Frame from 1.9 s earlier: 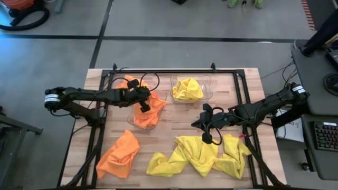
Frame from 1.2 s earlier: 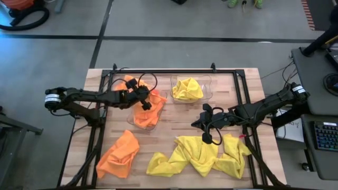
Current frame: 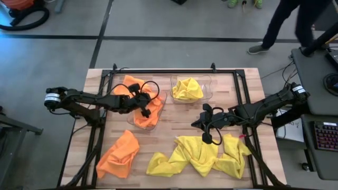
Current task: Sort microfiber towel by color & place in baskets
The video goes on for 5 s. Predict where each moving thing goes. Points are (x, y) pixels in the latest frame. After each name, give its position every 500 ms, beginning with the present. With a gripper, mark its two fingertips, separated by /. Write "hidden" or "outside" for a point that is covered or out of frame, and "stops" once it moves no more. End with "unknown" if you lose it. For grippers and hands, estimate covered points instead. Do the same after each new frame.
robot's left gripper: (149, 96)/(149, 96) (150, 102)/(150, 102) (148, 103)/(148, 103) (148, 101)/(149, 105) (145, 98)/(147, 106) (148, 100)/(150, 109) (152, 119)/(153, 129) (154, 136)/(155, 146) stops
robot's right gripper: (192, 125)/(192, 125) (192, 125)/(192, 125) (192, 125)/(192, 125) (192, 125)/(192, 125) (192, 125)/(192, 125) (192, 126)/(192, 125) (193, 129)/(193, 129) (197, 132)/(197, 132) (202, 134)/(202, 133) (213, 150)/(213, 150) (212, 147)/(213, 147)

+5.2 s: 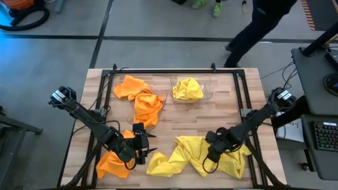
yellow microfiber towel: (201, 154) (201, 154) (200, 153) (199, 150) (198, 136) (197, 121) (196, 105) (194, 86) stops
robot's left gripper: (156, 137)/(157, 147) (156, 137)/(157, 147) (156, 137)/(157, 147) (156, 137)/(157, 147) (156, 137)/(157, 147) (156, 137)/(157, 147) (157, 135)/(158, 145) (153, 124)/(154, 135) (150, 118)/(152, 129) stops
robot's right gripper: (212, 149)/(213, 147) (204, 141)/(205, 133) (201, 141)/(201, 136) (198, 139)/(198, 139) (195, 130)/(195, 130) (201, 115)/(201, 115) (203, 84)/(203, 84) (205, 69)/(205, 69) (204, 64)/(204, 64) (206, 71)/(206, 71) (202, 78)/(202, 78)

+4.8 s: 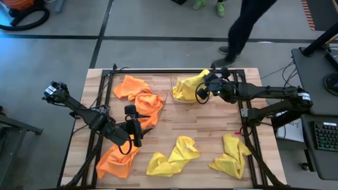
robot's right gripper: (204, 76)/(204, 76) (199, 82)/(199, 82) (199, 82)/(199, 82) (196, 88)/(196, 88) (195, 91)/(195, 91) (194, 91)/(194, 91) (194, 92)/(196, 89) (196, 88)/(199, 85) (192, 84)/(192, 84) (194, 90)/(194, 90) (195, 92)/(195, 92)

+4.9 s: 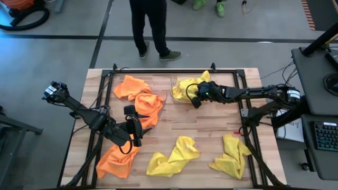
robot's left gripper: (150, 117)/(152, 127) (149, 117)/(152, 127) (149, 117)/(152, 127) (149, 117)/(152, 127) (149, 117)/(152, 127) (149, 117)/(152, 127) (149, 117)/(151, 127) (149, 117)/(151, 127) (149, 117)/(152, 127) (149, 124)/(151, 134) (140, 137)/(142, 147)
robot's right gripper: (195, 92)/(195, 92) (195, 93)/(195, 93) (196, 90)/(196, 90) (202, 78)/(202, 78) (200, 81)/(200, 81) (199, 85)/(199, 85) (199, 85)/(199, 85) (199, 84)/(199, 84) (200, 81)/(200, 81) (195, 92)/(195, 92) (190, 109)/(190, 109)

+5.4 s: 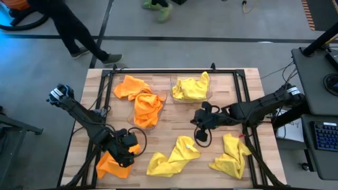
orange microfiber towel: (119, 156) (119, 156) (119, 156) (119, 156) (118, 157) (118, 157) (129, 155) (140, 153) (147, 141) (147, 117) (149, 106)
robot's left gripper: (134, 146)/(136, 155) (127, 148)/(131, 156) (125, 149)/(129, 156) (122, 147)/(127, 154) (121, 149)/(124, 155) (124, 154)/(124, 154) (130, 155)/(130, 155) (133, 150)/(133, 150) (141, 131)/(141, 131) (140, 106)/(140, 106) (139, 91)/(139, 91)
robot's right gripper: (191, 122)/(191, 122) (193, 130)/(193, 130) (192, 132)/(192, 132) stops

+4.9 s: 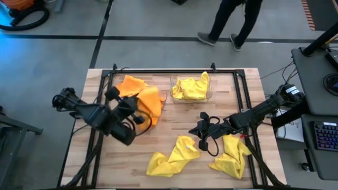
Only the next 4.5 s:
orange microfiber towel: (148, 106) (153, 107) (157, 110) (158, 112) (152, 109) (150, 109) (150, 111) (150, 114) (149, 115) (146, 116)
robot's left gripper: (139, 93)/(139, 93) (146, 94)/(146, 94) (154, 100)/(154, 100) (155, 102)/(155, 102) (147, 97)/(147, 97) (144, 95)/(144, 95) (146, 103)/(146, 103) (144, 112)/(144, 112) (140, 113)/(140, 113) (139, 117)/(139, 117)

